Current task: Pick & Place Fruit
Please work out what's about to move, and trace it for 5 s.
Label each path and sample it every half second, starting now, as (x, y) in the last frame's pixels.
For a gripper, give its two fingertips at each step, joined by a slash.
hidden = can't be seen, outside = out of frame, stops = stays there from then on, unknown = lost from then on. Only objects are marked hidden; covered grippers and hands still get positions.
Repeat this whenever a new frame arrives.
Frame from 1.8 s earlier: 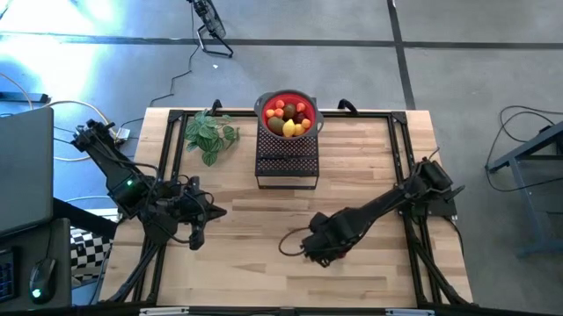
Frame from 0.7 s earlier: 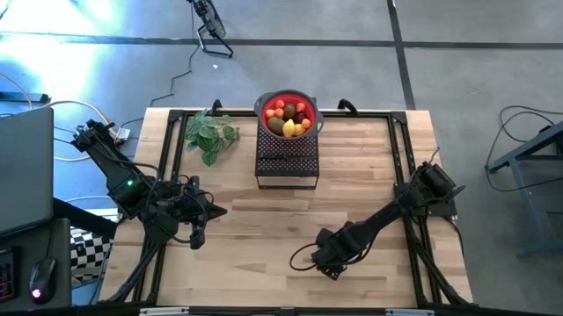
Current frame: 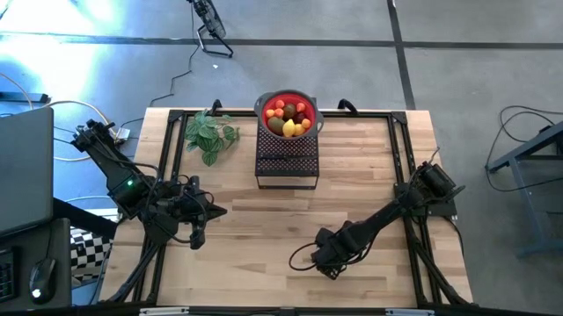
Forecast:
dark red plum: hidden hidden hidden (313, 162) (301, 128) (296, 114) (295, 113) (295, 116) stops
robot's left gripper: (227, 211)/(227, 211) (227, 211)/(227, 211) (226, 211)/(226, 211) (228, 199)/(228, 199) (225, 186)/(225, 186) (219, 165)/(219, 165) (221, 156)/(221, 156) (221, 153)/(221, 153) (221, 154)/(221, 154) stops
robot's right gripper: (334, 260)/(340, 249) (333, 259)/(339, 249) (319, 221)/(326, 213) (309, 167)/(315, 158) (299, 120)/(306, 113) (288, 111)/(297, 105) (291, 115)/(299, 108) (292, 119)/(300, 110) (291, 121)/(301, 109) (301, 119)/(309, 109) (307, 151)/(307, 150)

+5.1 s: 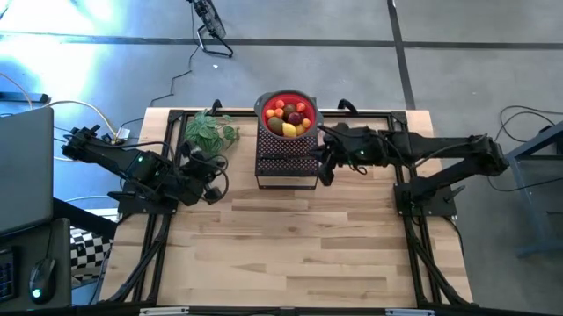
robot's left gripper: (224, 162)/(224, 162) (237, 165)/(237, 165) (249, 166)/(249, 166) (213, 151)/(213, 151) (191, 148)/(191, 148) (194, 154)/(194, 154) (217, 171)/(217, 171) (218, 179)/(218, 179) (222, 185)/(222, 185) stops

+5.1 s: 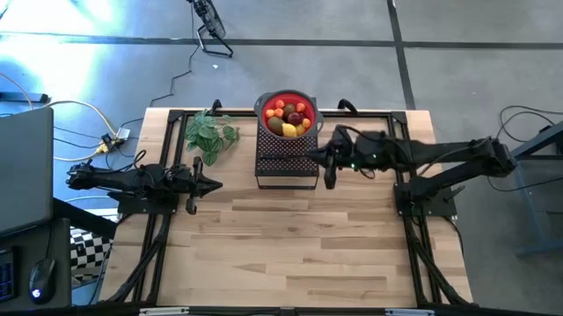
robot's right gripper: (304, 153)/(304, 152) (342, 155)/(342, 154) (365, 156)/(365, 156) (376, 160)/(376, 160) (372, 165)/(372, 165) (357, 181)/(357, 181) (354, 187)/(354, 187) stops

